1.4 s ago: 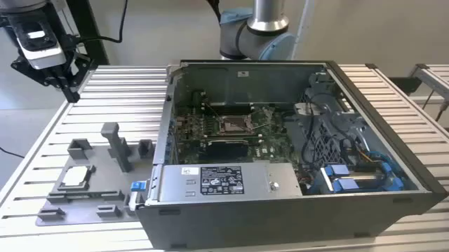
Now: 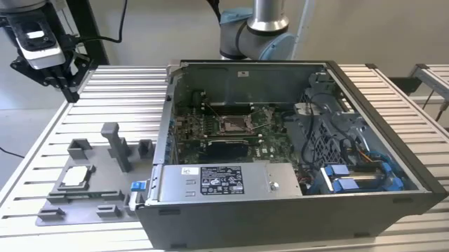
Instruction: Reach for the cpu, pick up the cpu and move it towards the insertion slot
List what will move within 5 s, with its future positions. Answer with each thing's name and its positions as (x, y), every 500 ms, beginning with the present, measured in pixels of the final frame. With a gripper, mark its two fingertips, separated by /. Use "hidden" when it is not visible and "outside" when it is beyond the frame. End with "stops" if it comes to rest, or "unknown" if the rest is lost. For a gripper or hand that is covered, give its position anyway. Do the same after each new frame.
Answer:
gripper: (79, 99)/(79, 99) (73, 99)/(73, 99) (67, 102)/(67, 102) (63, 105)/(63, 105) (60, 109)/(60, 109) (58, 112)/(58, 112) (57, 114)/(57, 114) (57, 114)/(57, 114) (57, 114)/(57, 114) (57, 114)/(57, 114) (78, 108)/(29, 110)

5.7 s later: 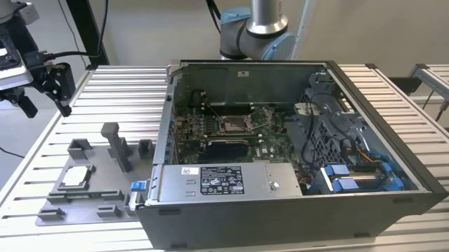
gripper: (78, 108)/(29, 110) (78, 108)/(29, 110) (78, 109)/(29, 111) (79, 111)/(31, 113) (80, 113)/(33, 116) (80, 115)/(33, 118) (81, 118)/(35, 121) (81, 120)/(35, 122) (82, 122)/(36, 125) (84, 124)/(38, 126) (85, 126)/(40, 128)

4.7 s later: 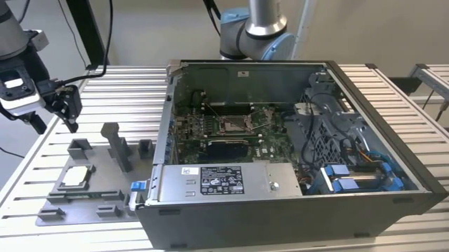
gripper: (84, 125)/(39, 127) (85, 127)/(40, 129) (86, 128)/(41, 130) (87, 130)/(43, 133) (88, 132)/(45, 135) (89, 135)/(46, 137) (90, 137)/(47, 139) (91, 140)/(48, 142) (91, 143)/(49, 146) (92, 147)/(49, 149) (92, 150)/(50, 153)

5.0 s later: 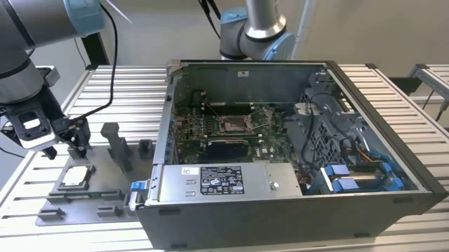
gripper: (92, 150)/(50, 153) (93, 154)/(51, 157) (93, 157)/(51, 160) (94, 160)/(53, 162) (95, 162)/(54, 165) (96, 164)/(55, 167) (97, 166)/(56, 169) (98, 167)/(57, 171) stops

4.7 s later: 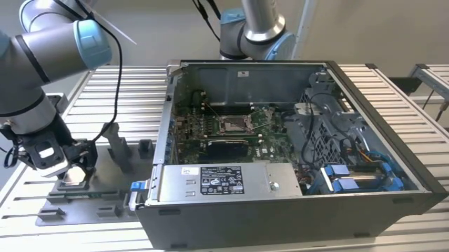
silver square CPU: (75, 176) (75, 176) (75, 176) (75, 176) (75, 175) (75, 175) (74, 174) (73, 172) (72, 170) (71, 169) (69, 168)
gripper: (99, 170)/(59, 173) (99, 170)/(59, 174) (99, 170)/(59, 174) (99, 170)/(59, 174) (81, 175)/(81, 175) (81, 175)/(81, 175) (81, 174)/(81, 174) (80, 172)/(80, 172) (79, 171)/(79, 171) stops

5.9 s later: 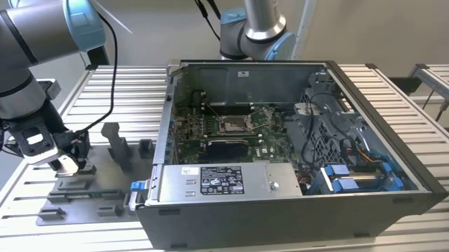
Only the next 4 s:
silver square CPU: (67, 165) (66, 164) (65, 163) (64, 161) (63, 159) (62, 158) (61, 156) (60, 155) (59, 153)
gripper: (75, 166)/(75, 166) (74, 165)/(74, 165) (74, 164)/(74, 164) (73, 162)/(73, 162) (72, 161)/(72, 161) (71, 160)/(71, 160) (70, 158)/(70, 158) (69, 157)/(69, 157) (68, 155)/(68, 155)

